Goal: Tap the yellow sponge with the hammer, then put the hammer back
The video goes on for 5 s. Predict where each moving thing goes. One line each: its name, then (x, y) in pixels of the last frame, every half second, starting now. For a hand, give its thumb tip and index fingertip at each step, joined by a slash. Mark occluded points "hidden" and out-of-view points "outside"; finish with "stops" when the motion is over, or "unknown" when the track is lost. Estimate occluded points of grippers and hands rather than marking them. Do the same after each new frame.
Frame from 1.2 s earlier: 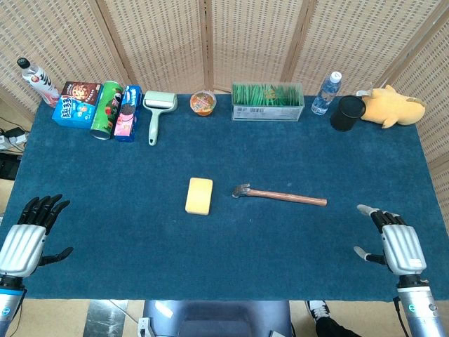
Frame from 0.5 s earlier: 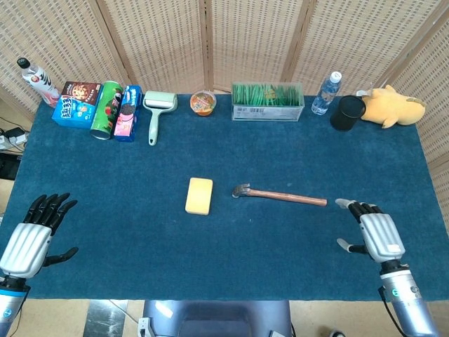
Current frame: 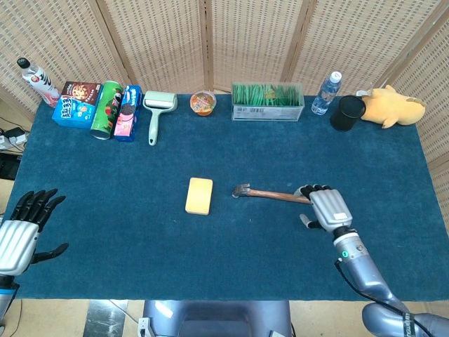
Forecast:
wooden-handled claw hammer: (278, 195) (278, 195) (278, 195) (276, 193) (269, 194) (249, 200) (246, 208) (244, 206) (243, 202) (255, 206) (261, 204)
left robot hand: (67, 244)/(65, 197) (60, 241)/(55, 194) (51, 241)/(43, 195) (33, 247)/(19, 200) (28, 250)/(13, 202) (33, 251)/(21, 204) (30, 252)/(17, 204) (33, 251)/(21, 203) stops
right robot hand: (301, 216)/(295, 194) (286, 206)/(281, 189) (283, 204)/(279, 188) (278, 199)/(276, 189) (262, 197)/(266, 190) (245, 203)/(251, 196) (239, 211)/(244, 203) (238, 209)/(243, 201) (238, 207)/(245, 199) (247, 210)/(252, 202) (253, 207)/(259, 199)

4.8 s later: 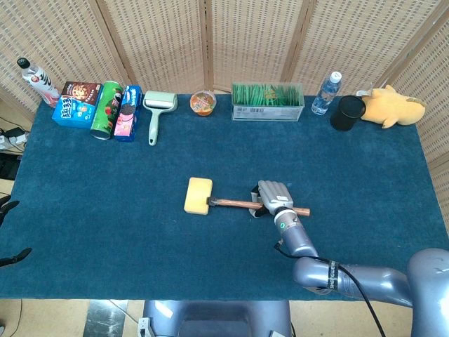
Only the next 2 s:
wooden-handled claw hammer: (257, 206) (267, 201) (278, 200) (275, 206) (275, 208)
left robot hand: (31, 249)/(19, 202) (38, 250)/(27, 203) (40, 252)/(30, 204) (41, 253)/(32, 204) (43, 253)/(34, 206)
right robot hand: (250, 209)/(255, 201) (257, 204)/(265, 196) (269, 205)/(276, 196) (270, 212)/(267, 176) (297, 206)/(298, 186)

